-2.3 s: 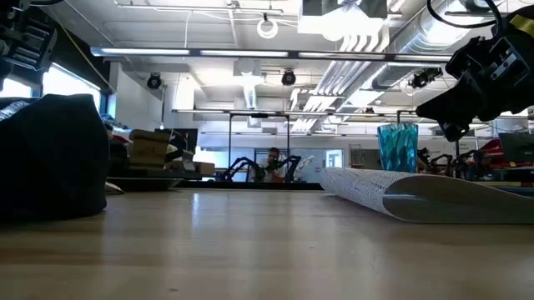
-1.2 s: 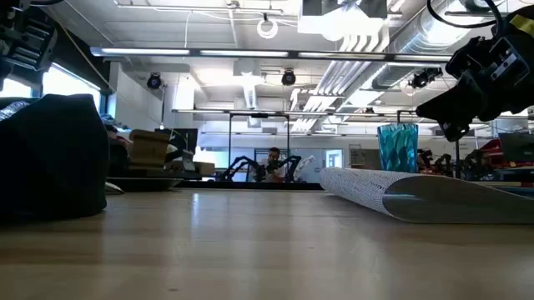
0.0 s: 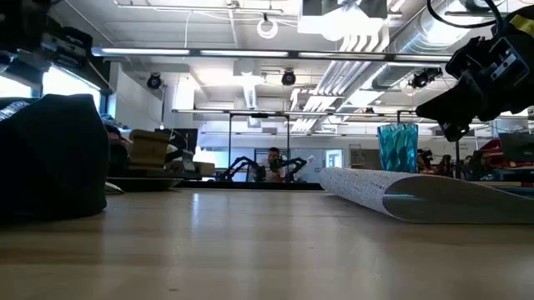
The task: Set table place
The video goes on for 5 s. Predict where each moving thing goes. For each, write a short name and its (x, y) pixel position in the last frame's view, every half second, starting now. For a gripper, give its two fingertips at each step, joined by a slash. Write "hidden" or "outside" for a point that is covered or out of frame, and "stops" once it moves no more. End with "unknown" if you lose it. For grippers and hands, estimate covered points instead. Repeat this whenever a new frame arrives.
left gripper: (32, 37)/(37, 37) (121, 64)/(123, 66) (140, 79)/(141, 82) (161, 79)/(162, 81) (196, 73)/(197, 75) (232, 67)/(233, 68) (251, 102)/(254, 103) (268, 148)/(270, 147) (275, 177)/(279, 176) (250, 141)/(254, 140) (275, 147)/(279, 145)
right gripper: (416, 110)/(417, 113) (416, 110)/(417, 113) (416, 110)/(417, 113) (416, 110)/(417, 113) (416, 110)/(417, 113) (416, 110)/(417, 113) (415, 109)/(415, 113) (412, 109)/(413, 112) (412, 108)/(413, 112) (419, 109)/(422, 112) (459, 142)/(464, 144)

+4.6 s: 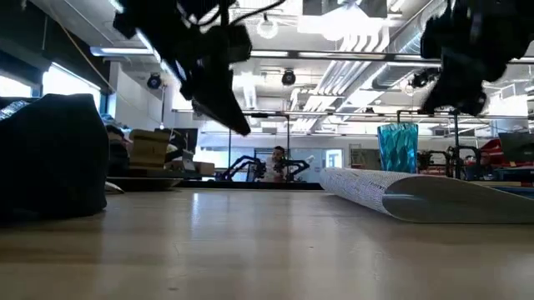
light grey woven placemat: (430, 196) (430, 196) (430, 196) (426, 180) (420, 170) (414, 193) (409, 197) (407, 199) (396, 196) (350, 182) (350, 182)
left gripper: (245, 134)/(249, 133) (283, 150)/(286, 148) (320, 166)/(324, 164) (322, 191)/(325, 189) (307, 165)/(311, 163) (314, 139)/(317, 137) (347, 178)/(351, 177) (272, 195)/(275, 194) (353, 165)/(357, 163) (367, 164)/(370, 160) (351, 148)/(358, 141)
right gripper: (421, 109)/(424, 112) (469, 150)/(473, 152) (517, 192)/(523, 193) outside (402, 143)/(406, 146) (433, 166)/(437, 168) (527, 208)/(532, 210) outside (472, 188)/(477, 192) (394, 154)/(397, 158) (392, 155)/(395, 159)

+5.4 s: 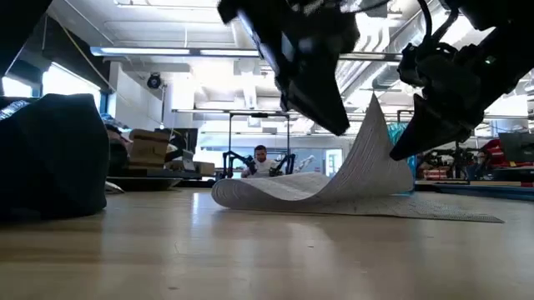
light grey woven placemat: (350, 182) (349, 184) (347, 185) (344, 184) (308, 153) (290, 147) (302, 170) (317, 190) (314, 191) (307, 194) (302, 201)
left gripper: (339, 135)/(348, 127) (356, 130)/(369, 119) (374, 124)/(390, 111) (369, 131)/(377, 126) (308, 75)/(312, 73) (247, 44)/(251, 42) (211, 60)/(215, 59) (181, 71)/(185, 70) (154, 61)/(158, 60) (136, 72)/(141, 71) (149, 127)/(154, 126)
right gripper: (390, 155)/(394, 160) (388, 155)/(392, 160) (387, 156)/(391, 161) (384, 155)/(388, 160) (378, 150)/(382, 154) (410, 157)/(415, 160) (470, 174)/(476, 176) (453, 165)/(458, 167) (463, 191)/(470, 193) (473, 209)/(481, 210) (466, 208)/(473, 210)

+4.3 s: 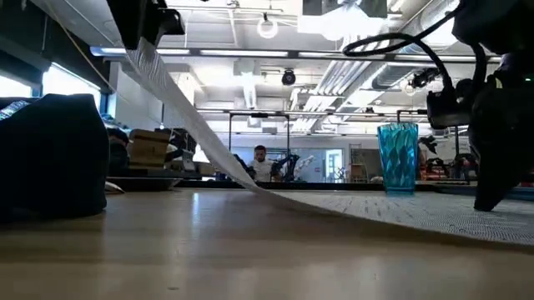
light grey woven placemat: (309, 192) (304, 198) (300, 205) (295, 210) (290, 209) stops
black cloth napkin: (48, 161) (42, 159) (35, 157) (27, 154) (19, 151) (15, 150) (15, 150) (15, 150) (15, 150) (28, 128) (92, 127)
left gripper: (131, 50)/(135, 49) (144, 105)/(149, 104) (157, 160)/(163, 159) (167, 190)/(173, 189) (165, 125)/(170, 123) outside outside outside outside outside (136, 30)/(139, 29)
right gripper: (476, 209)/(484, 211) (469, 208)/(476, 210) (461, 207)/(468, 209) (451, 201)/(458, 202) (433, 172)/(438, 173) (412, 150)/(416, 153) (389, 134)/(393, 138) (383, 142)/(391, 149) (378, 142)/(386, 148) (324, 51)/(328, 76) (250, 34)/(261, 58)

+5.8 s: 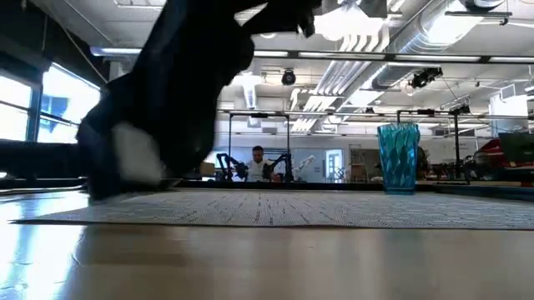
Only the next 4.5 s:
black cloth napkin: (163, 107) (214, 110) (217, 107) (229, 108) (239, 114) (249, 121) (259, 127) (259, 124) stops
right gripper: (213, 30)/(225, 39) (316, 52)/(320, 71) (262, 84)/(274, 106) (219, 27)/(224, 37) (223, 59)/(228, 67) (227, 92)/(232, 98) (231, 125)/(236, 129) (279, 163)/(284, 166) (325, 181)/(332, 183) (339, 147)/(350, 148)

